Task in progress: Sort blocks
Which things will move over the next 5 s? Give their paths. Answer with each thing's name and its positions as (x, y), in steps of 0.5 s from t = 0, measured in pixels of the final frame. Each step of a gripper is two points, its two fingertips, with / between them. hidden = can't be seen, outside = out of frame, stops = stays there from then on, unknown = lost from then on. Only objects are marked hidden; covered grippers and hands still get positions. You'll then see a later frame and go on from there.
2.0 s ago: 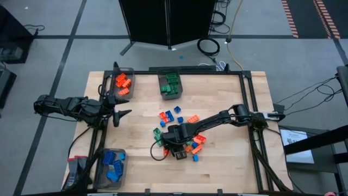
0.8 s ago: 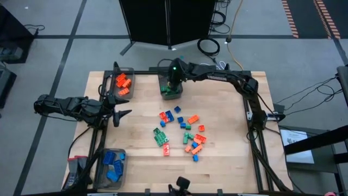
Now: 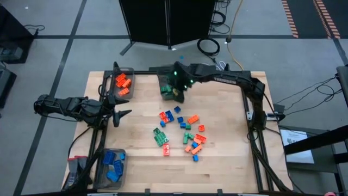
robot's right gripper: (172, 98)/(174, 89) (188, 126)/(188, 117) (188, 128)/(188, 119) (186, 131)/(187, 121) (183, 131)/(184, 122) (186, 129)/(186, 122) (186, 125)/(186, 123) (169, 89)/(170, 87) (170, 84)/(172, 80) (165, 98)/(167, 91) (177, 141)/(176, 134)

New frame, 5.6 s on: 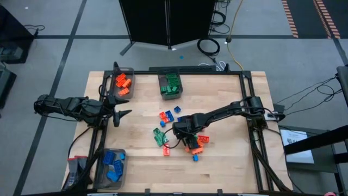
robot's right gripper: (188, 140)/(186, 133) (185, 134)/(184, 131) (163, 111)/(163, 109) (163, 76)/(164, 74) (164, 74)/(166, 71) (160, 90)/(162, 83) (188, 134)/(187, 127) (193, 135)/(195, 129) (190, 137)/(193, 130) (190, 142)/(192, 136) (192, 143)/(194, 139)

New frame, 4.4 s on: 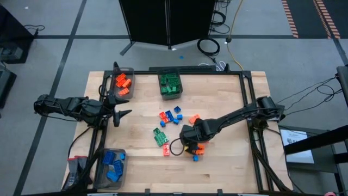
long orange block: (194, 119) (194, 119) (194, 119) (194, 119) (194, 119) (194, 119) (194, 119) hidden hidden hidden (143, 79)
small blue block: (176, 121) (176, 121) (176, 121) (165, 116) stops
long blue block: (170, 116) (170, 116) (170, 116) (160, 103) stops
robot's left gripper: (130, 102)/(132, 110) (130, 102)/(132, 110) (130, 102)/(132, 110) (130, 102)/(132, 110) (130, 102)/(132, 110) (130, 102)/(132, 110) (130, 102)/(132, 110) (130, 102)/(132, 110) (130, 102)/(132, 110) (130, 102)/(132, 110) (127, 91)/(132, 99)
robot's right gripper: (189, 141)/(192, 135) (192, 143)/(194, 138) (189, 131)/(190, 129) (165, 98)/(166, 96) (169, 80)/(171, 79) (166, 91)/(169, 84) (188, 119)/(187, 112) (193, 125)/(191, 118) (193, 123)/(192, 119) (155, 101)/(156, 97) (141, 81)/(142, 77)

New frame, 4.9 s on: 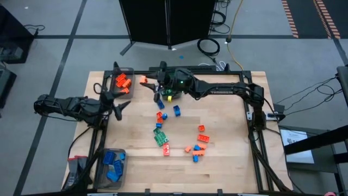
long orange block: (144, 79) (142, 77) (140, 81) (140, 83) (139, 81) (139, 80) (139, 80) (140, 80) (134, 75) (126, 70) (124, 72)
robot's left gripper: (127, 93)/(131, 101) (131, 87)/(137, 97) (136, 86)/(142, 95) (136, 85)/(143, 93) (135, 82)/(143, 90) (137, 83)/(143, 89) (137, 82)/(141, 86) (138, 83)/(140, 84) (133, 78)/(135, 79) (124, 72)/(126, 73) (120, 75)/(122, 76)
robot's right gripper: (141, 82)/(142, 77) (139, 79)/(141, 74) (138, 86)/(139, 81) (138, 83)/(139, 78) (137, 83)/(138, 79) (137, 82)/(139, 77) (137, 82)/(139, 78) (137, 82)/(139, 78) (137, 81)/(142, 70) (155, 81)/(159, 69) (172, 101)/(173, 88)

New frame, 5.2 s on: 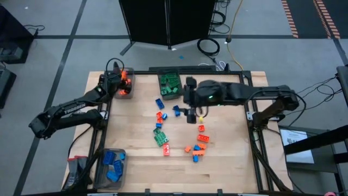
robot's left gripper: (118, 76)/(123, 78) (123, 79)/(131, 84) (133, 85)/(139, 91) (135, 90)/(140, 97) (147, 108)/(147, 118) (148, 111)/(148, 121) (147, 112)/(147, 122) stops
robot's right gripper: (172, 109)/(173, 97) (166, 130)/(167, 121) (170, 155)/(165, 147) (168, 151)/(163, 144) (170, 144)/(166, 133) (162, 153)/(160, 145) (159, 156)/(157, 150) (172, 154)/(169, 149) (177, 149)/(175, 143) (182, 149)/(178, 143) (186, 148)/(181, 143)

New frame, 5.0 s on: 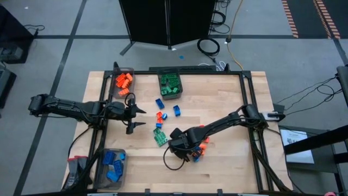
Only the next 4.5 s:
long red-orange block: hidden hidden hidden hidden (144, 102) (140, 101) (138, 102) (138, 102) (139, 103) (125, 82)
robot's left gripper: (146, 113)/(146, 123) (146, 113)/(146, 123) (146, 113)/(146, 123) (142, 98)/(145, 108) (139, 100)/(140, 112) (138, 96)/(140, 108) (142, 98)/(144, 110) (142, 100)/(143, 109) (142, 101)/(143, 104) (126, 79)/(128, 80)
robot's right gripper: (186, 148)/(181, 143) (186, 147)/(182, 143) (181, 144)/(180, 142) (147, 116)/(147, 113) (140, 103)/(140, 99) (136, 103)/(136, 100) (135, 104)/(135, 100) (135, 104)/(135, 101) (135, 105)/(135, 101) (146, 92)/(147, 82)

